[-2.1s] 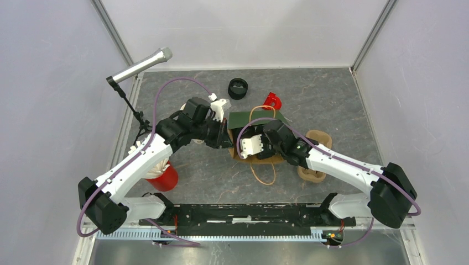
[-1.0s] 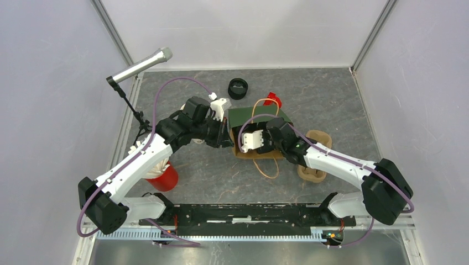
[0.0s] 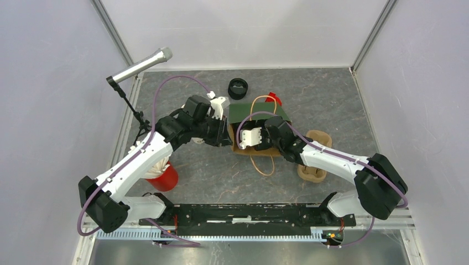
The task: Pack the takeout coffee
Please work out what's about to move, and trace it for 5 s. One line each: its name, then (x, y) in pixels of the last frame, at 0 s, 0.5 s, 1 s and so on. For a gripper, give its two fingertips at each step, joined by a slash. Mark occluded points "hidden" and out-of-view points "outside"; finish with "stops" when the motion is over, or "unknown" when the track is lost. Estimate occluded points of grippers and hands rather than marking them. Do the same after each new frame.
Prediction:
robot's left gripper: (230, 142)/(232, 143) (225, 138)/(233, 140) (228, 137)/(233, 138) (232, 135)/(233, 135) (235, 135)/(235, 135) (236, 135)/(236, 135) stops
robot's right gripper: (268, 133)/(268, 117) (268, 133)/(269, 117) (269, 133)/(269, 116) (269, 133)/(269, 116) (270, 132)/(271, 116) (270, 131)/(271, 115) (274, 133)/(274, 116) (274, 136)/(274, 118) (274, 140)/(272, 121) (277, 143)/(275, 125) (276, 142)/(276, 123)

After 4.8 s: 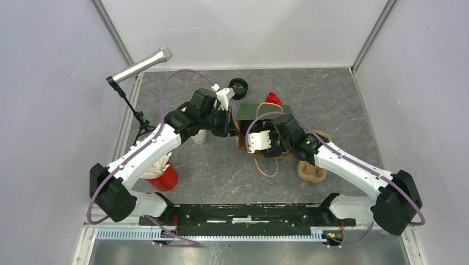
robot's right gripper: (276, 142)/(275, 123) (277, 143)/(277, 123) (278, 144)/(278, 125) (277, 138)/(277, 130) (272, 132)/(272, 129) (271, 128)/(271, 126) (273, 125)/(273, 124) stops

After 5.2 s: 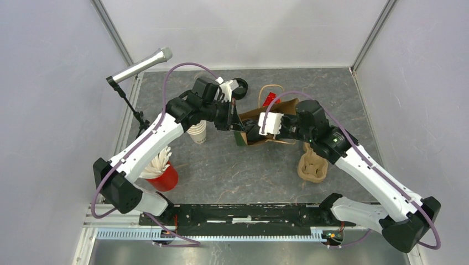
green paper bag: (266, 123) (265, 124) (261, 122) (258, 117) stops
white wrapped straw: (152, 156) (152, 156) (152, 156) (152, 156) (152, 156) (152, 156) (152, 156) (152, 156) (152, 155) (150, 152) (149, 147)
black-lidded coffee cup: (252, 130) (253, 132) (250, 130) (247, 125) stops
black-lidded coffee cup: hidden (273, 127) (271, 124) (268, 118) stops
robot's left gripper: (245, 130)/(245, 130) (245, 127)/(245, 127) (239, 125)/(239, 125) (233, 115)/(235, 114) (226, 104)/(237, 102) (172, 109)/(197, 106) (136, 134)/(154, 126) (149, 147)/(155, 143) (151, 140)/(151, 140) (139, 133)/(139, 133) (136, 130)/(136, 130)
robot's right gripper: (274, 123)/(275, 119) (280, 113)/(281, 110) (288, 101)/(292, 98) (285, 103)/(292, 98) (282, 104)/(296, 95) (277, 109)/(299, 96) (278, 114)/(300, 100) (279, 114)/(301, 100) (279, 115)/(301, 101) (278, 115)/(299, 101) (277, 108)/(299, 93)

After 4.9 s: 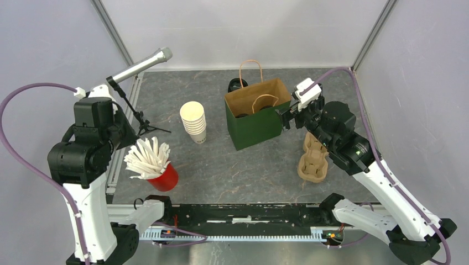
white wrapped straw: (147, 150) (158, 132) (181, 111) (210, 95) (244, 85) (254, 91) (244, 104) stops
robot's left gripper: (133, 130)/(133, 130) (147, 111)/(148, 111) (166, 85)/(167, 85) (180, 72)/(181, 72) (223, 66)/(223, 65) (236, 73)/(239, 71) (200, 86)/(220, 77) (145, 127)/(168, 120) (159, 143)/(169, 140) (160, 153)/(170, 150) (162, 146)/(170, 144)
robot's right gripper: (277, 109)/(299, 94) (277, 107)/(299, 92) (284, 103)/(309, 89) (287, 103)/(311, 90) (290, 105)/(315, 92) (291, 105)/(316, 92) (288, 106)/(313, 93) (284, 108)/(308, 95) stops

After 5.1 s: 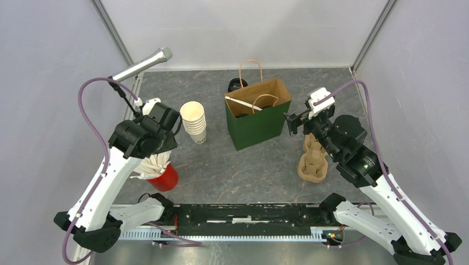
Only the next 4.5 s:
white wrapped straw: (160, 160) (160, 160) (158, 151) (151, 136) (159, 125) (200, 105) (240, 89) (250, 99) (244, 111) (244, 111)
robot's left gripper: (163, 145)/(171, 143) (164, 145)/(164, 145) (157, 129)/(157, 129) (142, 120)/(142, 120) (143, 113)/(143, 113) (190, 75)/(190, 75) (228, 68)/(228, 68) (241, 84)/(243, 83) (210, 74)/(230, 69) (171, 97)/(192, 100)
robot's right gripper: (285, 112)/(309, 99) (285, 112)/(309, 99) (285, 112)/(308, 98) (283, 104)/(307, 90) (283, 102)/(307, 89) (283, 101)/(308, 88) (286, 99)/(311, 86) (283, 96)/(308, 84) (279, 99)/(303, 88) (278, 103)/(301, 97)

